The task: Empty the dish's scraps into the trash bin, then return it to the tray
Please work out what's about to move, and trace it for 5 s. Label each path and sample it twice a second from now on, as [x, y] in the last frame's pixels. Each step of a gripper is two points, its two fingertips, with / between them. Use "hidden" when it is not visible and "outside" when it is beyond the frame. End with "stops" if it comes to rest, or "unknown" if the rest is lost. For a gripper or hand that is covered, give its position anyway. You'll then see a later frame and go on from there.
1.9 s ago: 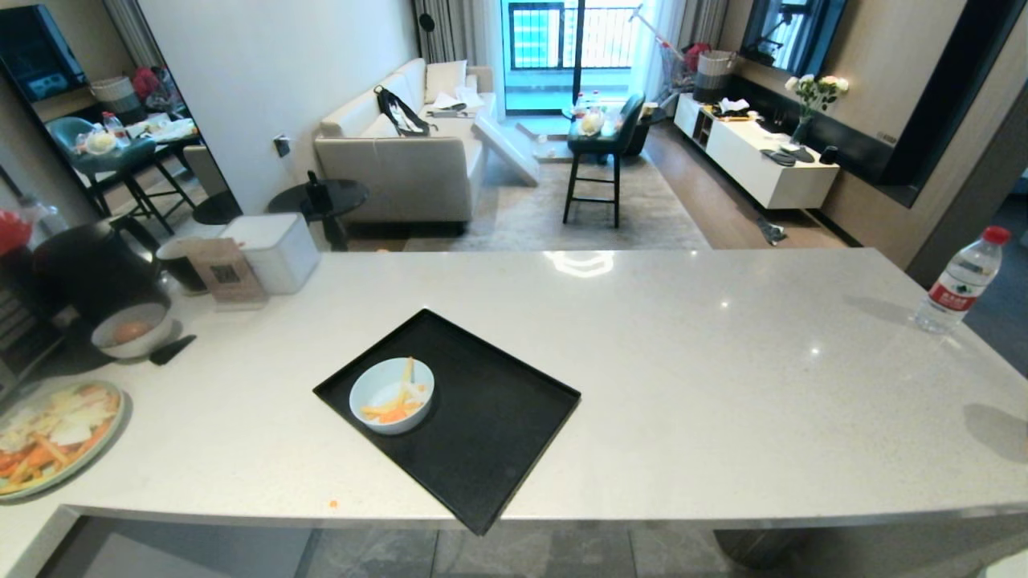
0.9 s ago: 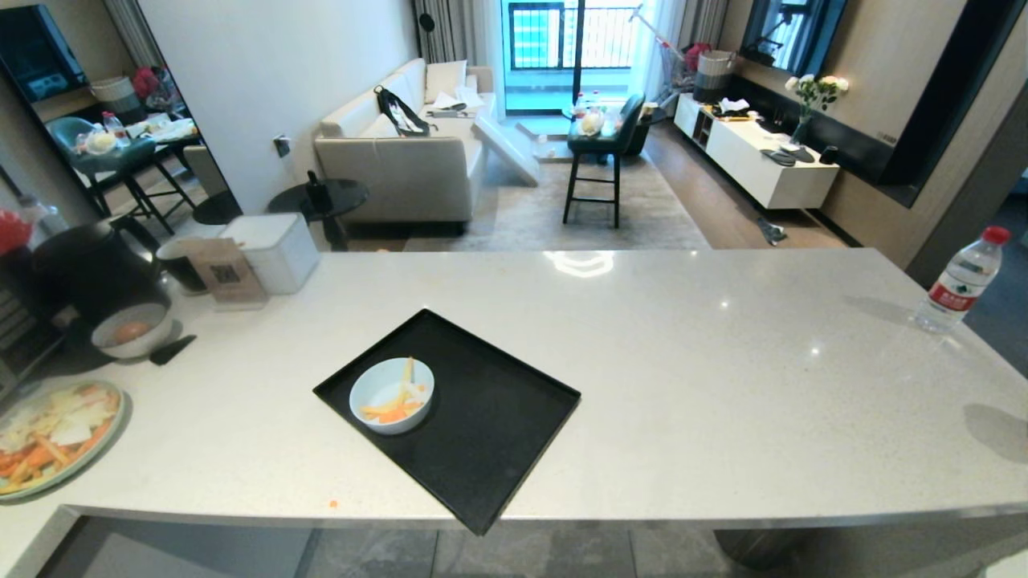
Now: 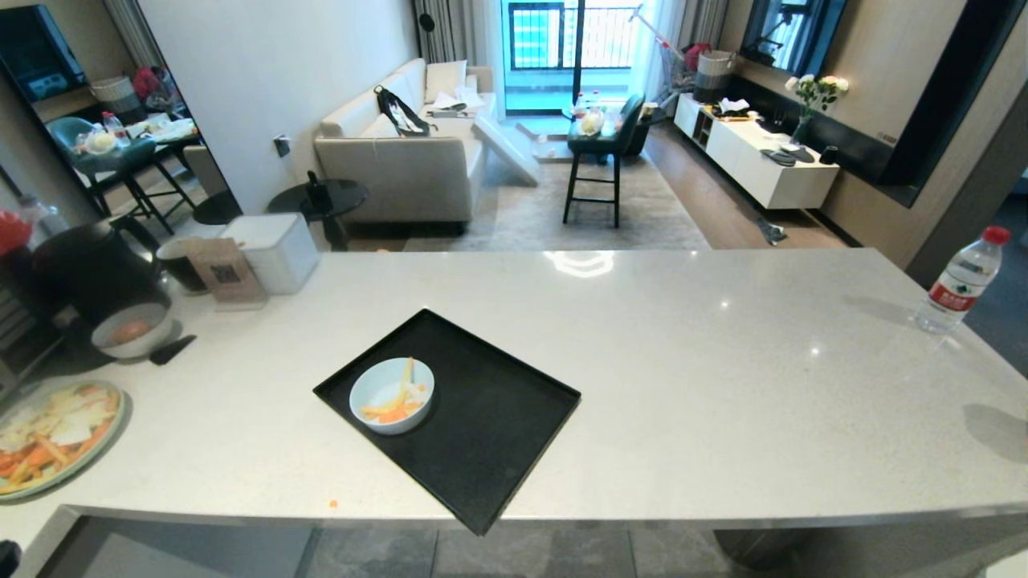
robot's left gripper: [19, 547]/[22, 548] [117, 385]/[120, 386] [233, 324]/[272, 346] [288, 346]/[337, 382] [325, 336]/[374, 371] [342, 349]/[390, 383] [346, 355]/[394, 388] [336, 359]/[382, 389] [350, 385]/[362, 393] [351, 407]/[353, 409] [355, 400]/[357, 401]

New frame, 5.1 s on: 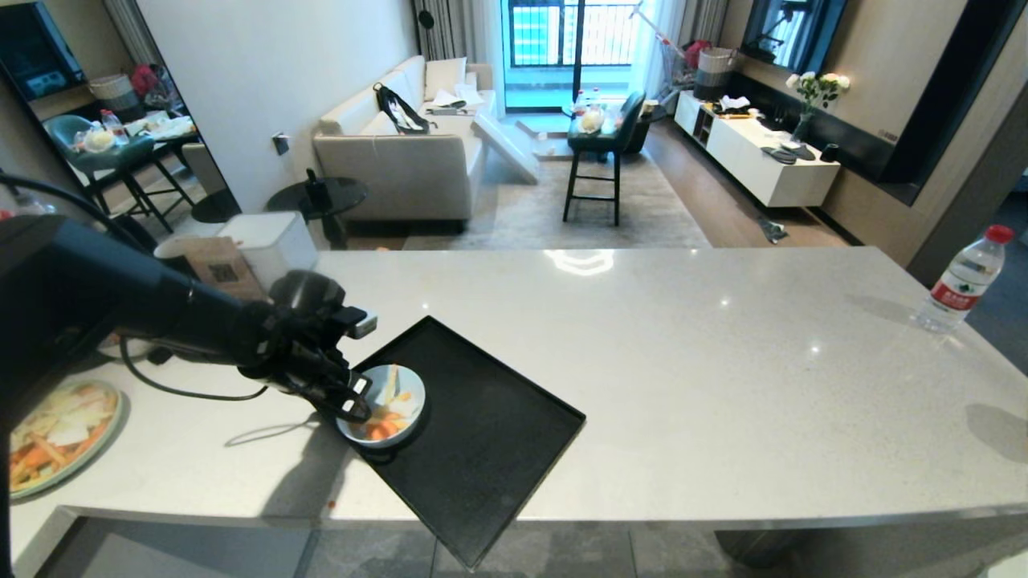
light blue bowl with food scraps: [381, 406] [380, 402] [379, 398] [349, 380] [247, 406] [144, 490] [139, 548] [141, 573] [146, 576] [153, 576] [161, 576]
robot's left gripper: [356, 399]/[358, 400] [359, 391]/[361, 391] [346, 396]/[349, 396] [314, 386]/[317, 385] [205, 418]/[209, 417] [88, 507]/[93, 505] [75, 575]/[80, 574] outside outside outside outside

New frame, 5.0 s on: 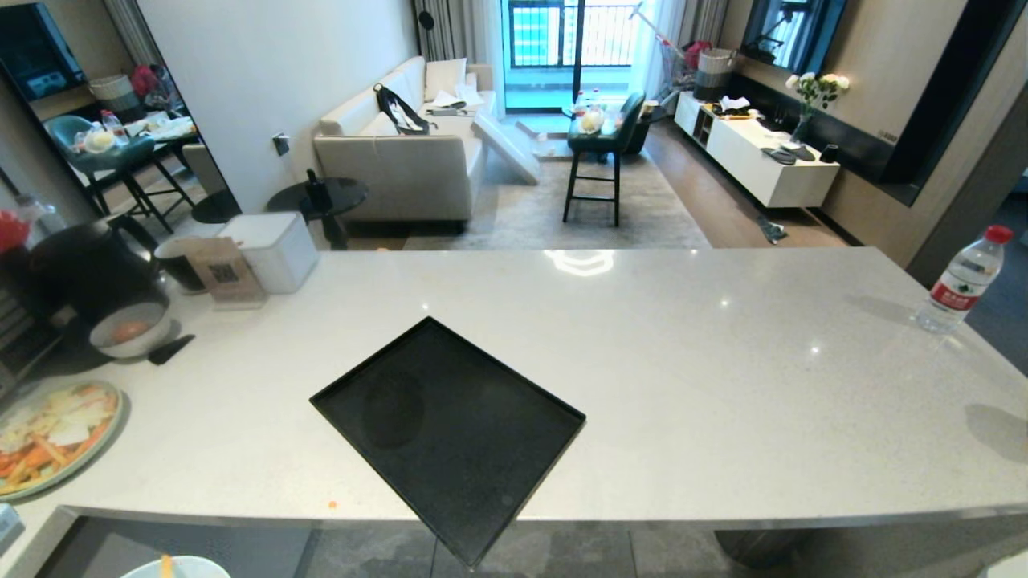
black rectangular tray: [450, 432] [448, 427] [447, 422] [445, 413] [441, 396] [435, 366] [426, 324] [416, 278] [406, 231] [401, 212] [400, 209]

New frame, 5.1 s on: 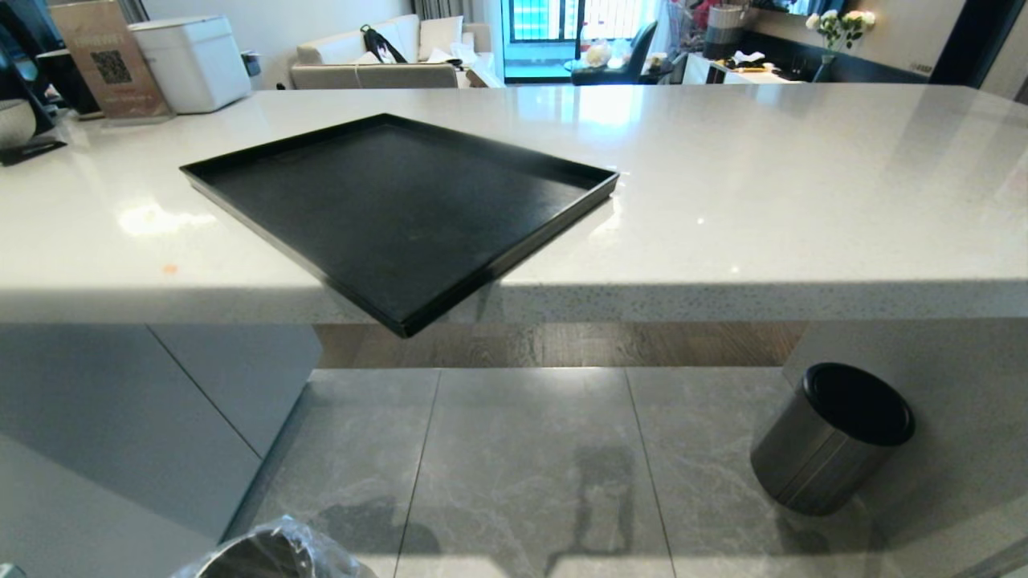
black rectangular tray: [400, 209] [400, 209] [410, 184] [420, 161] [427, 148] [429, 144] [429, 144] [451, 142] [609, 143] [750, 149] [836, 156]

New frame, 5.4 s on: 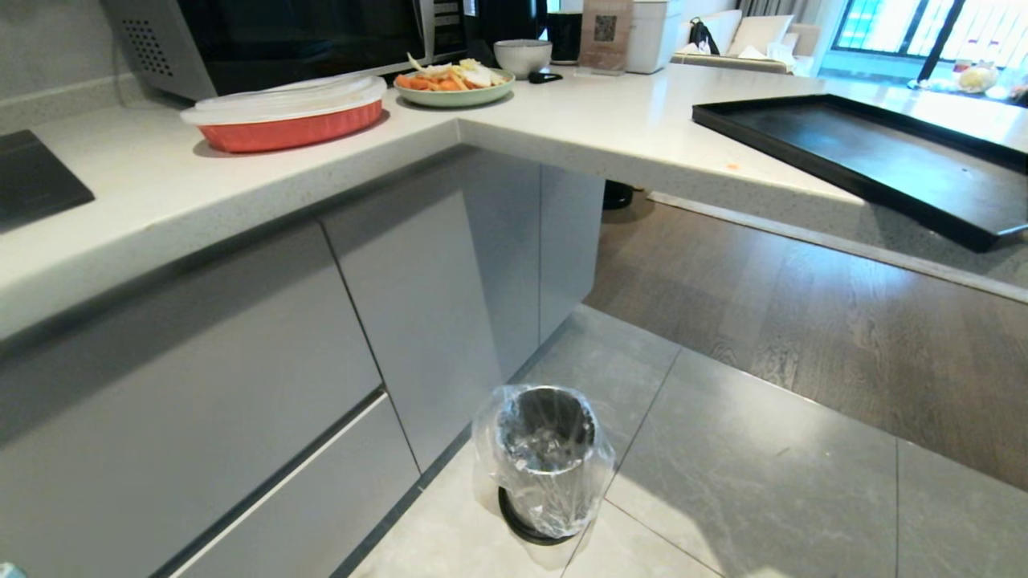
black rectangular tray: [904, 162] [904, 162] [904, 162] [904, 162] [904, 162] [904, 162] [908, 161] [945, 139] [989, 83] [1015, 24] hidden

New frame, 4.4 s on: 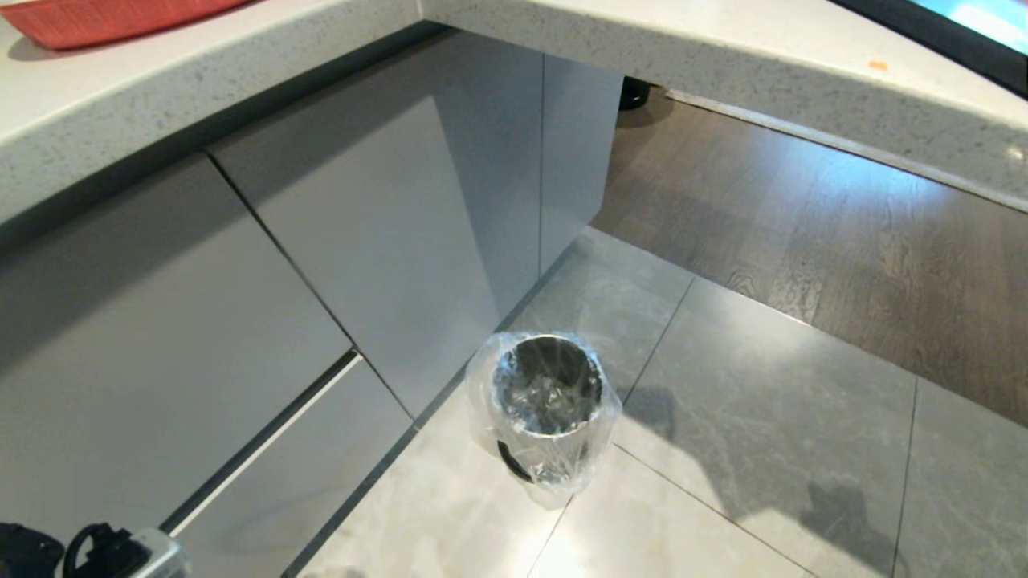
light blue bowl with food scraps: hidden hidden hidden hidden [292, 576] [317, 573] [336, 550] [331, 520] [349, 476] [392, 458] [433, 433]
robot's left gripper: outside outside outside outside outside [273, 556]/[276, 559] [306, 510]/[309, 512] [298, 493]/[301, 495] [328, 431]/[330, 433] [378, 410]/[380, 413] [426, 387]/[428, 390]

